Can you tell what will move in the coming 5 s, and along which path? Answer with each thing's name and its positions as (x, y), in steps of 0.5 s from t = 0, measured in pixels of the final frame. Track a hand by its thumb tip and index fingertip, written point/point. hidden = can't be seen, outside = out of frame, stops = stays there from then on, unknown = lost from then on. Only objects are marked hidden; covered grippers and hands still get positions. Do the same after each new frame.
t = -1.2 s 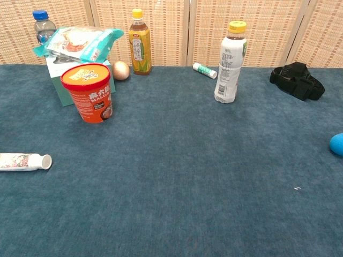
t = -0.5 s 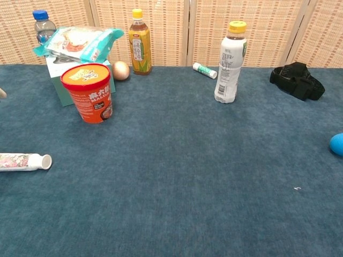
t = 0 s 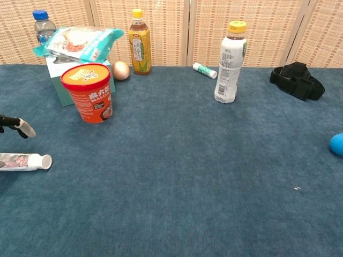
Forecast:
white floral toothpaste tube: (13, 162) (13, 162) (13, 162) (13, 162) (13, 155) (24, 128) (38, 95) (66, 75) (80, 73) stops
left robot hand: (4, 164)/(34, 135) (0, 173)/(19, 146) (2, 172)/(18, 153) (8, 171)/(18, 155) (11, 162)/(15, 149) (24, 134)/(28, 119) (41, 102)/(46, 83) (68, 82)/(72, 62) (82, 80)/(87, 60) (88, 80)/(92, 60) (88, 79)/(92, 59)
right robot hand: outside outside outside outside outside outside (333, 0)/(289, 0) (228, 3)/(167, 12) (186, 25)/(137, 32) (171, 37)/(128, 43) (168, 46)/(128, 52)

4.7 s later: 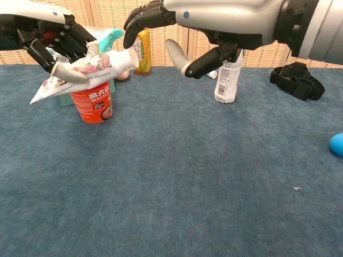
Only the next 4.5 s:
white floral toothpaste tube: (85, 73) (80, 75) (74, 72) (69, 67) (64, 63) (61, 64) (55, 84) (58, 116) (62, 138) (74, 150)
left robot hand: (88, 80)/(93, 59) (88, 79)/(92, 58) (86, 76)/(90, 58) (83, 71)/(86, 55) (80, 67)/(83, 50) (78, 68)/(80, 51) (71, 88)/(74, 72) (70, 119)/(71, 105) (66, 141)/(70, 129) (55, 133)/(71, 131)
right robot hand: (168, 41)/(126, 47) (167, 50)/(130, 56) (169, 56)/(132, 62) (174, 58)/(140, 64) (175, 63)/(143, 68) (178, 59)/(145, 64) (210, 33)/(172, 39) (279, 4)/(233, 11) (337, 0)/(300, 0) outside

